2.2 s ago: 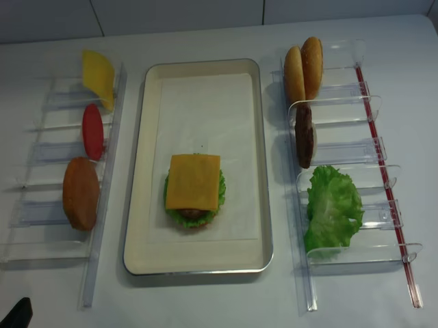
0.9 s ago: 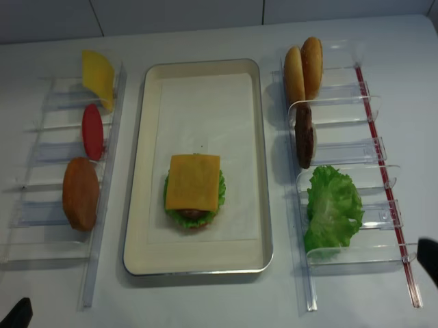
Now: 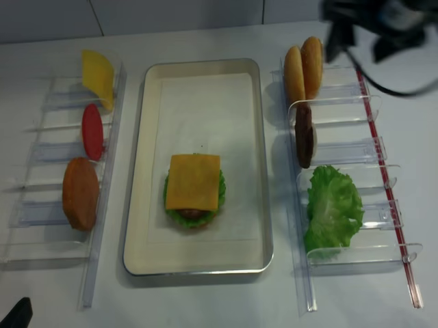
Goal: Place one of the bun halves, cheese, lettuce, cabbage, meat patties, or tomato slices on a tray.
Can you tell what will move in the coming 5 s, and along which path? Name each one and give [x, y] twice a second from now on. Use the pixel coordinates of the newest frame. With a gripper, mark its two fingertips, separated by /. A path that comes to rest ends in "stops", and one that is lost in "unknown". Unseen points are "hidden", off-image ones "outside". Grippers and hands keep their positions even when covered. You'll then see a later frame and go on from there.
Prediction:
sesame top bun half: [294, 77] [294, 77] [294, 77] [294, 77] [294, 77] [293, 77] [290, 67] [270, 67] [233, 97] [195, 124] [160, 146]
right gripper: [328, 60]/[376, 60] [272, 44]/[312, 42] [271, 60]/[305, 57] [272, 70]/[305, 68] [276, 74]/[303, 72] [282, 73]/[302, 72] [283, 60]/[299, 60] [264, 57]/[280, 56] [229, 88]/[247, 88] [196, 111]/[212, 115] [168, 130]/[181, 139]

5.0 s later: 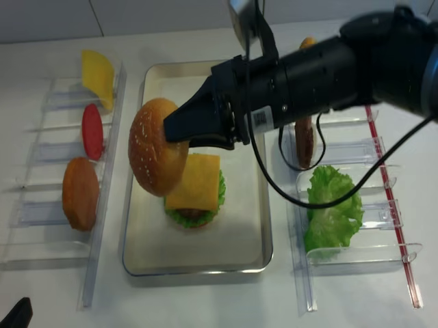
sesame top bun half: [158, 147] [186, 140] [187, 151] [188, 162] [189, 169] [187, 168] [187, 169] [187, 173] [188, 176] [188, 177] [191, 178]
right gripper: [166, 130]/[179, 139] [190, 128]/[199, 139] [190, 138]/[200, 149] [191, 148]/[201, 159] [191, 153]/[202, 164] [190, 152]/[200, 163] [189, 154]/[199, 164] [190, 158]/[200, 169] [191, 162]/[201, 172] [192, 163]/[202, 173] [197, 165]/[208, 176]

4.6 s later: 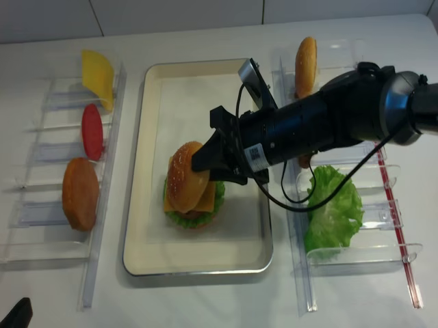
sesame top bun half: [188, 177] [192, 178] [195, 179] stops
right gripper: [192, 163]/[203, 174] [199, 166]/[209, 177] [202, 166]/[217, 179] [206, 162]/[226, 179] [206, 156]/[228, 177] [205, 156]/[228, 175] [204, 155]/[227, 173] [201, 155]/[224, 173] [199, 153]/[221, 171] [197, 152]/[220, 168] [214, 135]/[242, 141]

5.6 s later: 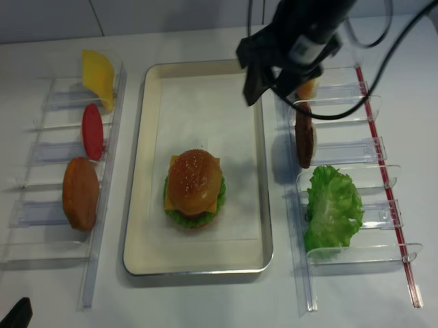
right gripper: [248, 102]/[281, 95] [335, 118]/[371, 121] [387, 198]/[397, 205] outside outside outside outside outside outside outside outside

